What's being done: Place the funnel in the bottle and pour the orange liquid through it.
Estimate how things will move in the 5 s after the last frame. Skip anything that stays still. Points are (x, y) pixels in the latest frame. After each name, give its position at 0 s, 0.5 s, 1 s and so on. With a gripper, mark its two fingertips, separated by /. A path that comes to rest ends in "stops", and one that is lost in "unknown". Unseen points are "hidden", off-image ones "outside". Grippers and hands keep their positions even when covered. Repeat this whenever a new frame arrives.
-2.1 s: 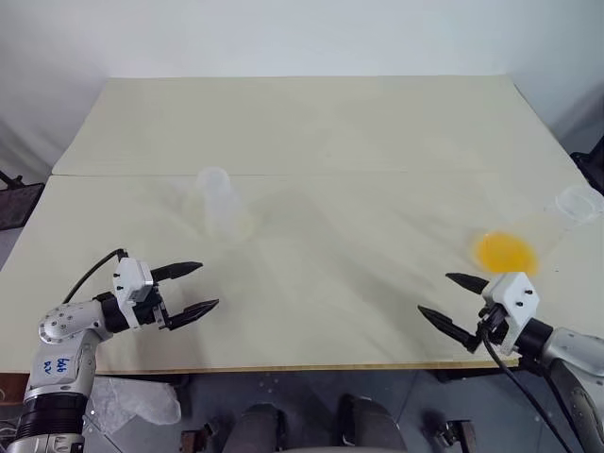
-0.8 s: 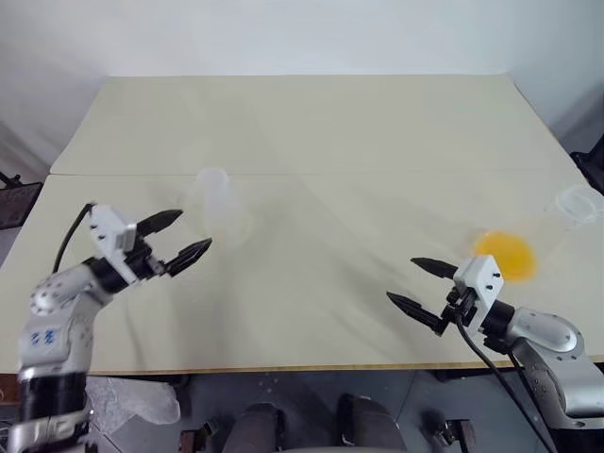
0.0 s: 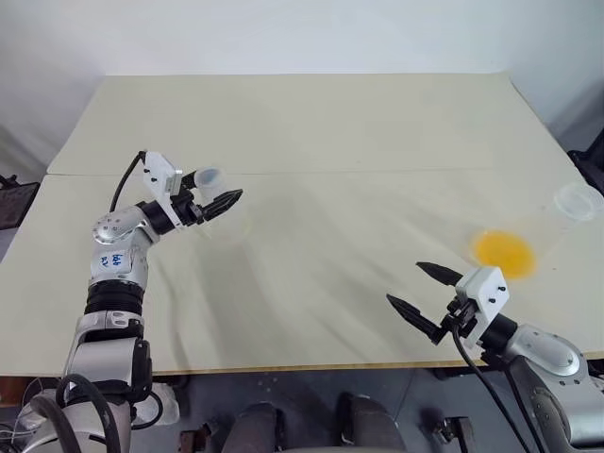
translucent conical flask: (219, 205) (256, 209) (338, 226) (382, 250) stops
clear plastic carafe: (536, 232) (537, 232) (541, 232) (546, 234) (549, 235) (549, 235) (548, 235) (544, 233) stops
left gripper: (215, 170)/(243, 191) (268, 178)/(283, 201) (370, 200)/(371, 230) (421, 228)/(419, 263) (428, 230)/(428, 276) (408, 213)/(413, 261) (360, 190)/(366, 229) (263, 169)/(283, 200) (169, 188)/(203, 207) (162, 196)/(194, 210) (199, 192)/(212, 195)
right gripper: (415, 263)/(386, 294) (428, 264)/(396, 294) (457, 267)/(421, 296) (477, 270)/(438, 299) (479, 274)/(437, 301) (486, 272)/(443, 299) (488, 267)/(445, 297) (482, 265)/(444, 296) (471, 260)/(435, 294) (468, 254)/(434, 290) (478, 259)/(440, 294)

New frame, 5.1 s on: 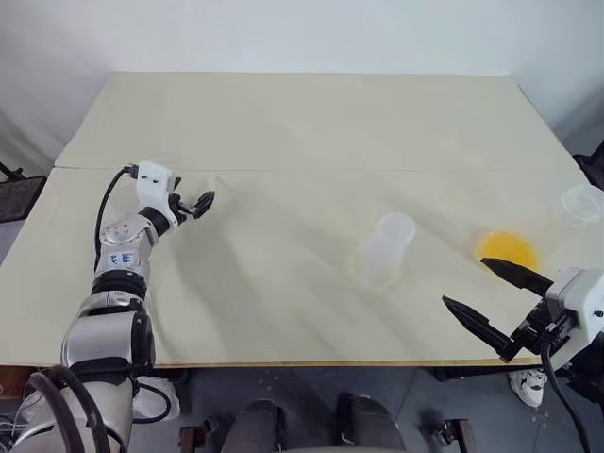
clear plastic funnel: (201, 190) (227, 183) (260, 175) (328, 180) (358, 191) (372, 201) (374, 208) (379, 210) (384, 212) (388, 216) (389, 220)
left gripper: (207, 192)/(215, 192) (231, 176)/(236, 178) (256, 161)/(259, 166) (324, 167)/(327, 172) (358, 181)/(359, 186) (376, 190)/(377, 195) (381, 200)/(379, 206) (387, 201)/(385, 208) (394, 202)/(392, 209) (401, 201)/(393, 219) (411, 195)/(394, 231)
right gripper: (479, 260)/(442, 295) (482, 256)/(442, 292) (484, 255)/(443, 290) (488, 261)/(446, 296) (488, 264)/(445, 298) (485, 264)/(443, 298) (478, 255)/(437, 291) (474, 255)/(433, 290) (472, 257)/(429, 291) stops

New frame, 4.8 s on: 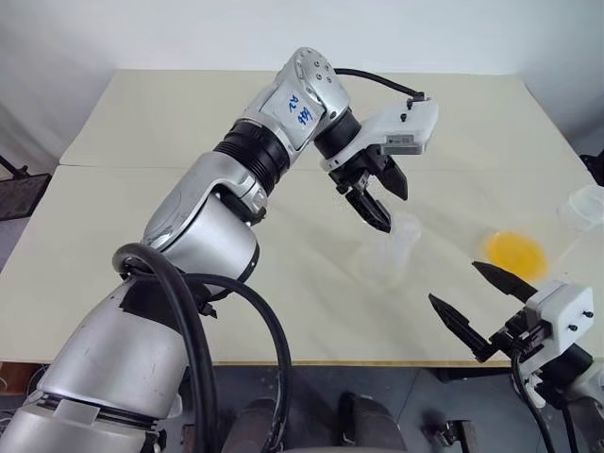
clear plastic funnel: (389, 219) (389, 222) (391, 221) (393, 220) (396, 219) (402, 218) (408, 217) (409, 218) (407, 219) (405, 218) (401, 217)
left gripper: (407, 200)/(390, 232) (418, 187)/(400, 230) (421, 185)/(404, 228) (423, 186)/(408, 228) (428, 184)/(414, 226) (436, 171)/(427, 215) (443, 159)/(439, 204) (420, 130)/(421, 175) (366, 132)/(366, 177) (343, 179)/(345, 226) (324, 215)/(328, 264)
right gripper: (472, 262)/(428, 293) (473, 264)/(428, 296) (473, 265)/(429, 297) (474, 267)/(430, 298) (475, 269)/(430, 299) (475, 267)/(430, 297) (476, 264)/(430, 294) (484, 263)/(438, 294) (514, 267)/(467, 294) (564, 279)/(515, 296) (602, 276)/(561, 283)

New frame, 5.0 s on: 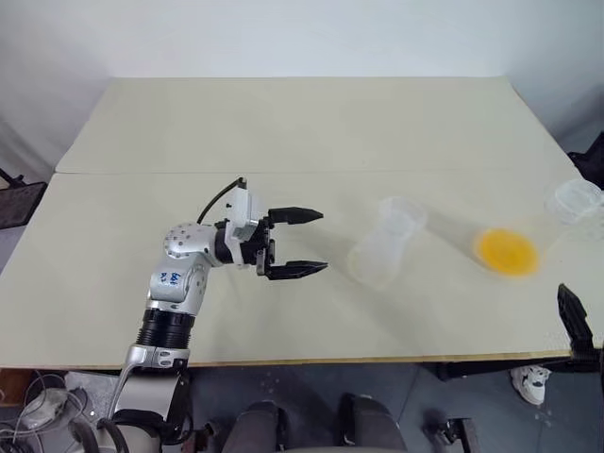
clear plastic carafe: (536, 228) (536, 228) (536, 228) (537, 227) (545, 226) (499, 200) (482, 181) (491, 176) (493, 169) (489, 162) (488, 156)
right gripper: (602, 276)/(561, 283) (602, 227)/(558, 237) (602, 207)/(545, 216) (602, 184)/(541, 192) (602, 181)/(541, 188) (525, 146)/(474, 172) (469, 142)/(435, 183) (446, 150)/(431, 202) (436, 153)/(429, 206) (428, 155)/(427, 207) (423, 156)/(426, 207)

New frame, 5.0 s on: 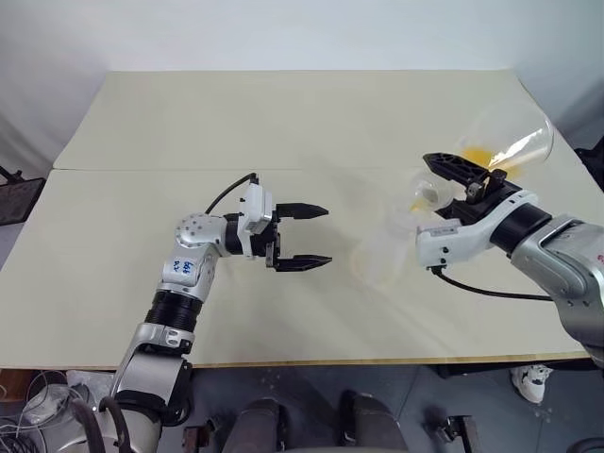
clear plastic carafe: (488, 156) (486, 153) (482, 149) (477, 145) (474, 143) (474, 141) (473, 138) (477, 132) (477, 128) stops
right gripper: (423, 156)/(426, 207) (419, 158)/(424, 206) (414, 160)/(422, 205) (410, 162)/(420, 204) (407, 163)/(418, 204) (406, 162)/(419, 202) (405, 163)/(419, 201) (406, 160)/(421, 195) (406, 157)/(421, 192) (404, 157)/(419, 192) (401, 159)/(417, 193)

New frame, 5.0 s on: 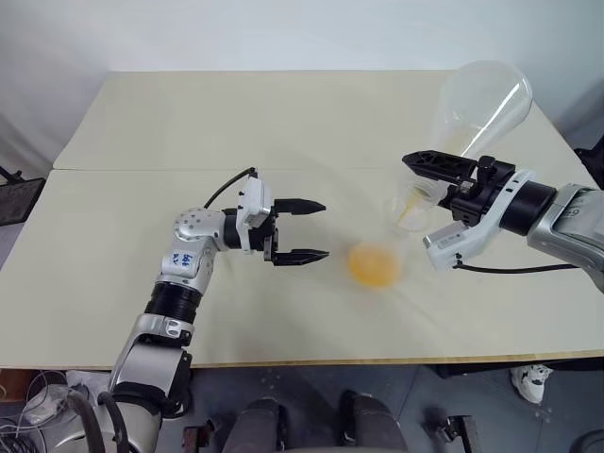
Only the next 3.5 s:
clear plastic carafe: (473, 126) (476, 125) (477, 130) (476, 159) (523, 179) (534, 216) (538, 223) (538, 224)
left gripper: (327, 208)/(330, 253) (326, 208)/(329, 253) (327, 207)/(331, 253) (326, 206)/(330, 251) (321, 205)/(324, 250) (320, 206)/(323, 251) (319, 212)/(323, 258) (313, 204)/(321, 244)
right gripper: (401, 159)/(417, 193) (404, 157)/(420, 192) (409, 154)/(421, 193) (435, 151)/(434, 202) (546, 142)/(507, 163) (590, 170)/(533, 178) (596, 176)/(524, 189) (602, 132)/(563, 141)

